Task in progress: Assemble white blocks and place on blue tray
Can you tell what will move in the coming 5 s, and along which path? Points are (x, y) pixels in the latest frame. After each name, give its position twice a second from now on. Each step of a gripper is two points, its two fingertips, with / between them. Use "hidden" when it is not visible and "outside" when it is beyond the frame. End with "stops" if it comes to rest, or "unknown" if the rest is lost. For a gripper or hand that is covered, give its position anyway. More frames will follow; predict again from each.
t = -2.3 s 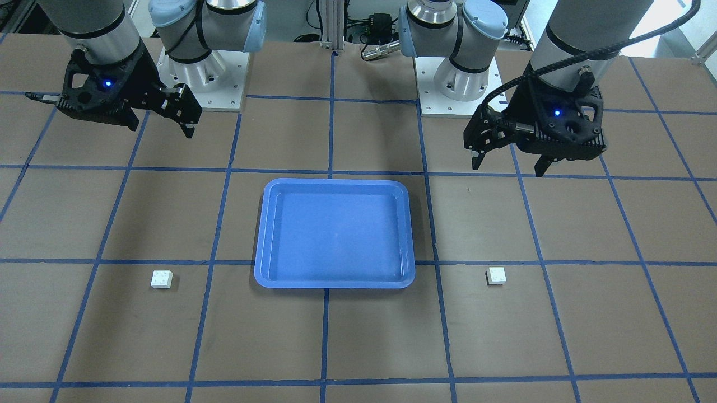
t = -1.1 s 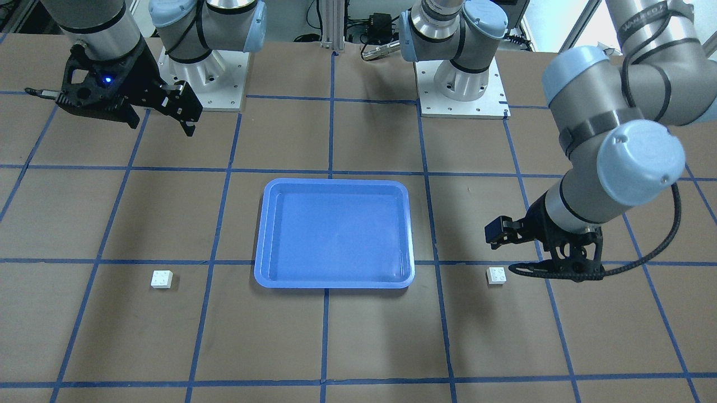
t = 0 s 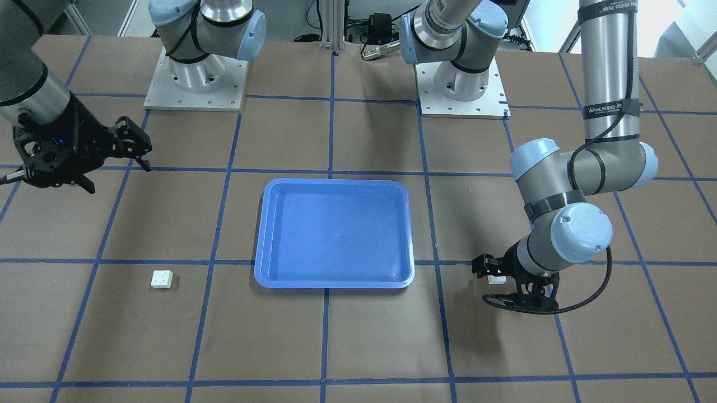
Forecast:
white block: (161, 280) (161, 280) (161, 280) (161, 280) (161, 280) (161, 280) (161, 280) (161, 277) (161, 274) (167, 272) (209, 261)
white block: (496, 275) (493, 273) (489, 271) (486, 269) hidden hidden hidden hidden hidden hidden (341, 229)
robot's left gripper: (519, 279)/(480, 274) (510, 276)/(482, 273) (503, 276)/(488, 275) (495, 270)/(480, 269) (422, 243)/(405, 242) (365, 227)/(349, 227) (348, 226)/(334, 227) (348, 228)/(333, 228) (354, 228)/(327, 229) (376, 238)/(338, 238) (382, 234)/(353, 232)
robot's right gripper: (147, 169)/(96, 189) (119, 194)/(77, 229) (114, 226)/(86, 270) (134, 245)/(121, 288) (150, 251)/(142, 293) (158, 252)/(151, 293) (162, 254)/(156, 292) (164, 258)/(159, 289) (163, 265)/(161, 282) (161, 266)/(159, 281) (210, 252)/(209, 269)

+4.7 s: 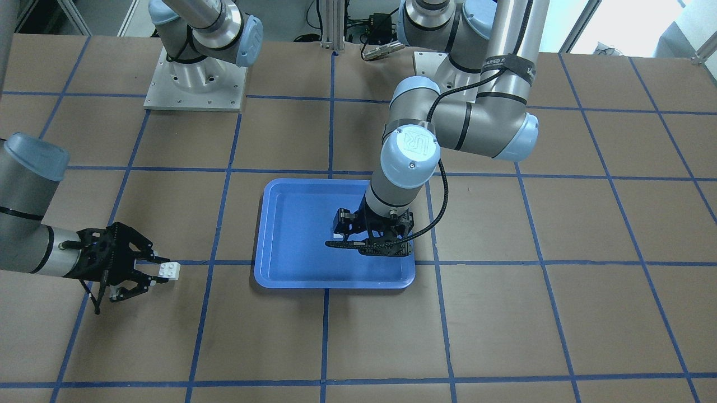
white block: (169, 271) (222, 258) (259, 249) (297, 240) (315, 233) (320, 227) (324, 223) stops
robot's left gripper: (382, 239)/(345, 238) (376, 233)/(359, 232) (363, 232)/(363, 232) (354, 230)/(354, 230) stops
robot's right gripper: (169, 263)/(168, 279) (236, 244)/(235, 261) (282, 237)/(281, 252) (309, 232)/(307, 246) (315, 224)/(313, 238) (318, 218)/(316, 232) (324, 214)/(323, 228) (326, 214)/(325, 228) (326, 214)/(325, 228) (326, 214)/(325, 228) (327, 208)/(323, 232)

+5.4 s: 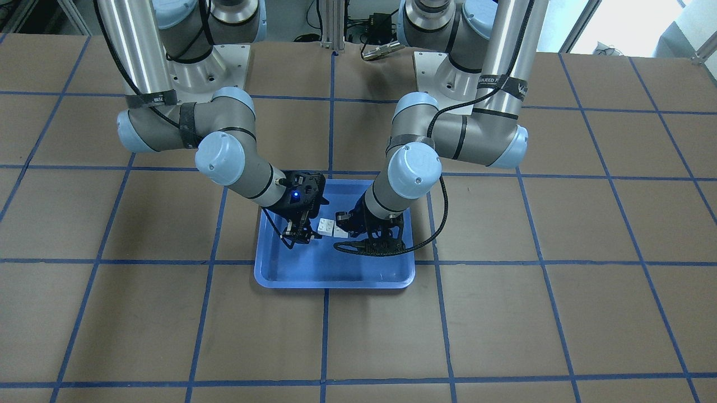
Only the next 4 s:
robot's left gripper: (353, 233)/(352, 233) (353, 232)/(352, 232) (349, 230)/(349, 230) (348, 230)/(348, 230) (349, 231)/(349, 231) (366, 241)/(366, 241) (420, 226)/(419, 226) (481, 179)/(472, 178) (525, 157)/(473, 154)
robot's right gripper: (327, 204)/(321, 234) (327, 201)/(313, 236) (313, 199)/(288, 231) (289, 204)/(251, 227) (237, 201)/(189, 212) (202, 167)/(150, 165) (188, 135)/(135, 125) stops

